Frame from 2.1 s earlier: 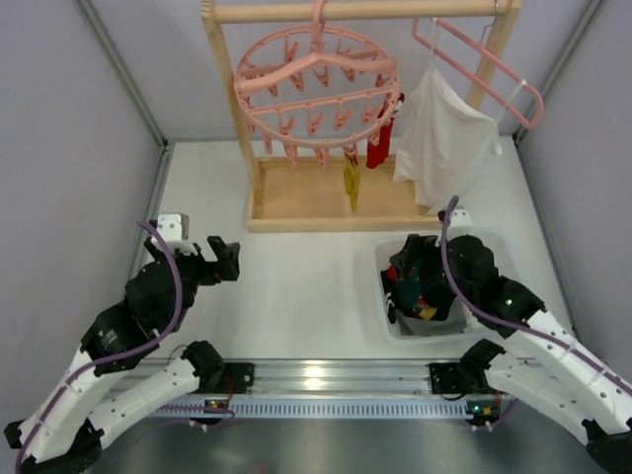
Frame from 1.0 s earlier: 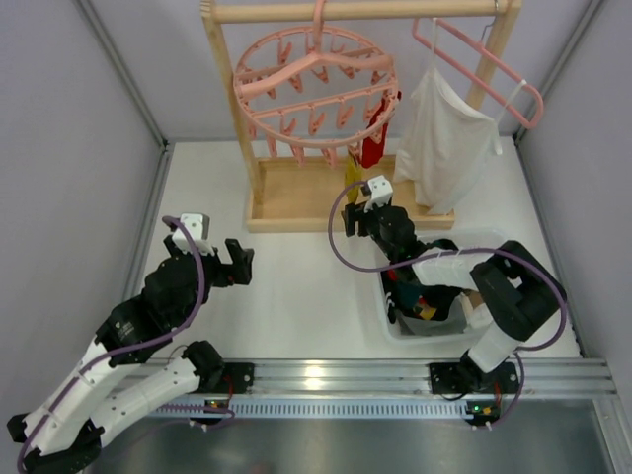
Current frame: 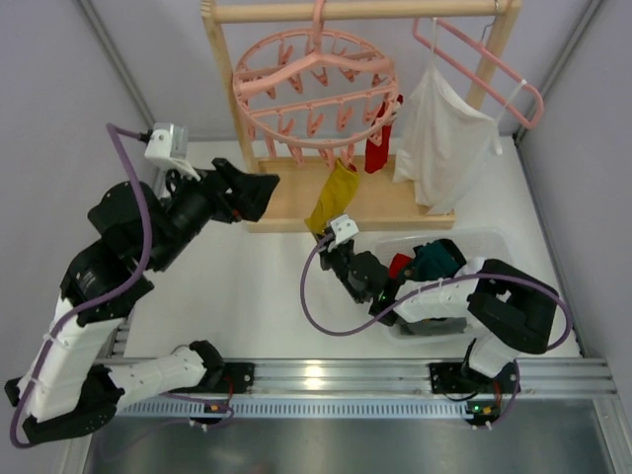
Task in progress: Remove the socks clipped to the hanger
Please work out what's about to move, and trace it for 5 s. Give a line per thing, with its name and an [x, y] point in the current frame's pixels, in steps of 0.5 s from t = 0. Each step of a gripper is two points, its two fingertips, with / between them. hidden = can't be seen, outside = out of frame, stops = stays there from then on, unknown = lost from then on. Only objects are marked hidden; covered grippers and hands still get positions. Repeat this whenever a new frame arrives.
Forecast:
yellow sock: [333, 197] [296, 207] hidden [277, 206] [273, 210] [271, 212] hidden [382, 277] [453, 285] [471, 286] [473, 280]
red Santa sock: [380, 138] [384, 160] [371, 181] [378, 175] [367, 174] [376, 178] [367, 168] [391, 169] [379, 152] [385, 165] [392, 159]
robot's left gripper: [240, 173]/[277, 176] [280, 169]/[327, 174] [255, 154]/[303, 156] [251, 151]/[292, 153] [262, 153]/[294, 156] [274, 151]/[281, 152] [267, 153]/[290, 156] [225, 182]/[270, 180] [206, 232]/[247, 230] [200, 243]/[241, 241] [196, 247]/[236, 243]
robot's right gripper: [314, 231]/[315, 231] [277, 244]/[278, 243] [264, 246]/[265, 245] [258, 248]/[259, 248] [255, 250]/[256, 250] [255, 253]/[256, 253] [293, 275]/[293, 275] [377, 257]/[378, 257] [453, 252]/[453, 252] [456, 261]/[472, 266] [434, 228]/[469, 234]

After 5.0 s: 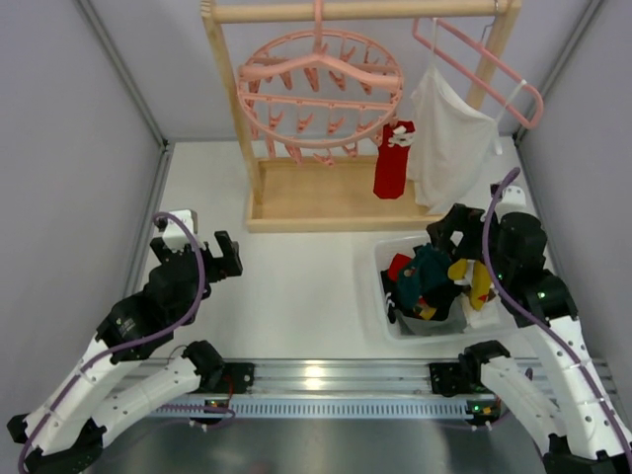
red Santa sock: [393, 159] [383, 157] [390, 159] [381, 157] [378, 161] [374, 178] [346, 209] [296, 207] [289, 205] hidden hidden
robot's left gripper: [195, 247]/[236, 243] [195, 249]/[234, 245] [200, 249]/[240, 246] [204, 248]/[244, 247] [207, 249]/[246, 248] [213, 245]/[251, 244] [247, 194]/[283, 197] [258, 154]/[304, 155] [251, 153]/[297, 154] [269, 154]/[311, 159] [260, 150]/[297, 154]
robot's right gripper: [429, 226]/[463, 230] [397, 203]/[427, 198] [379, 188]/[406, 179] [369, 179]/[395, 168] [369, 164]/[370, 163] [376, 179]/[376, 179] [339, 236]/[340, 235] [293, 239]/[294, 239] [284, 240]/[284, 240] [276, 240]/[277, 240] [270, 241]/[270, 241]

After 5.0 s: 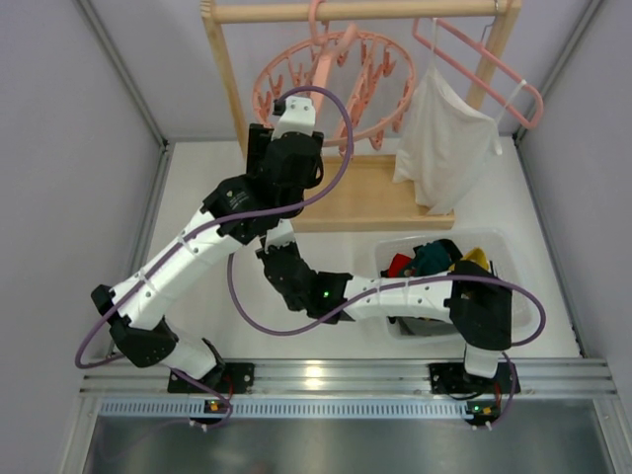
red Santa sock: hidden hidden [281, 226] [296, 257] [342, 272] [397, 272] [403, 286] [405, 284] stops
round pink clip hanger: [334, 90] [323, 88] stops
robot's left gripper: [260, 150]/[297, 154] [263, 150]/[291, 153] [273, 151]/[285, 152] [273, 150]/[290, 152] [249, 160]/[292, 162] [201, 222]/[242, 220] [198, 254]/[237, 251] [177, 257]/[215, 246] [171, 253]/[209, 241] [187, 245]/[225, 245] [184, 246]/[224, 249]
robot's right gripper: [270, 241]/[270, 241] [265, 244]/[266, 244] [265, 245]/[266, 244] [283, 267]/[284, 267] [338, 264]/[339, 264] [402, 261]/[403, 261] [402, 290]/[409, 289] [402, 272]/[435, 267] [442, 238]/[486, 238] [483, 246]/[531, 247] [495, 251]/[543, 253]

